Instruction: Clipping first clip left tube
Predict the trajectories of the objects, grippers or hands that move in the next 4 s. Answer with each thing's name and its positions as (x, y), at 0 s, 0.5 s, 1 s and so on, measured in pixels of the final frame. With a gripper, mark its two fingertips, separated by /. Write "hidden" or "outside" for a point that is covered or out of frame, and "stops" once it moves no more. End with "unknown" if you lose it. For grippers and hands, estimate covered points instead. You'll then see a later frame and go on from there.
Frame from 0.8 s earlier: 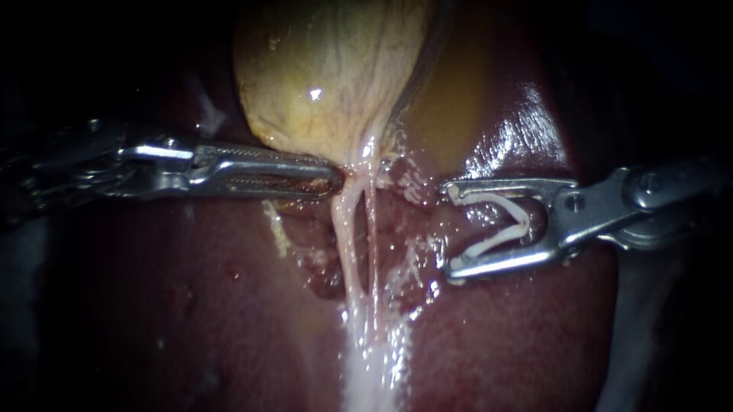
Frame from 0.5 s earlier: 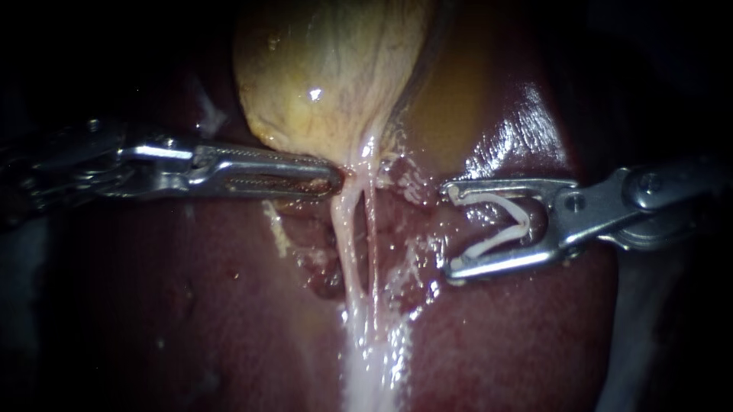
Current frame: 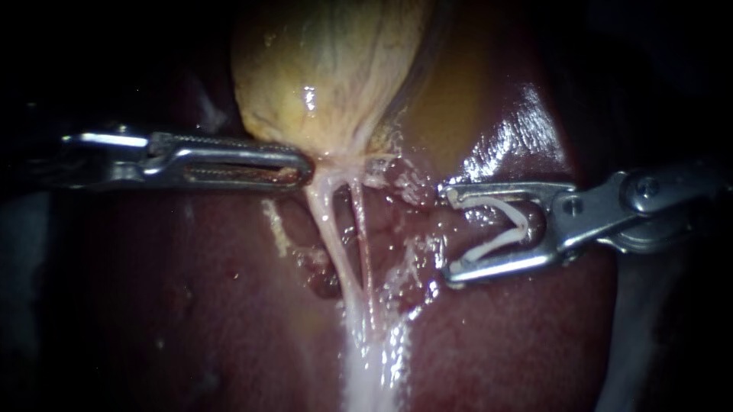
white surgical clip: (494, 230) (491, 229) (442, 252) (400, 269) (376, 281) (359, 296) (339, 305) (328, 302) (326, 297)
right gripper: (442, 192)/(447, 280) (440, 192)/(444, 277) (393, 217)/(395, 297) (355, 236)/(353, 312) (333, 248)/(330, 322) (315, 261)/(317, 339) (295, 275)/(296, 344) (285, 293)/(285, 328) (283, 299)/(283, 313)

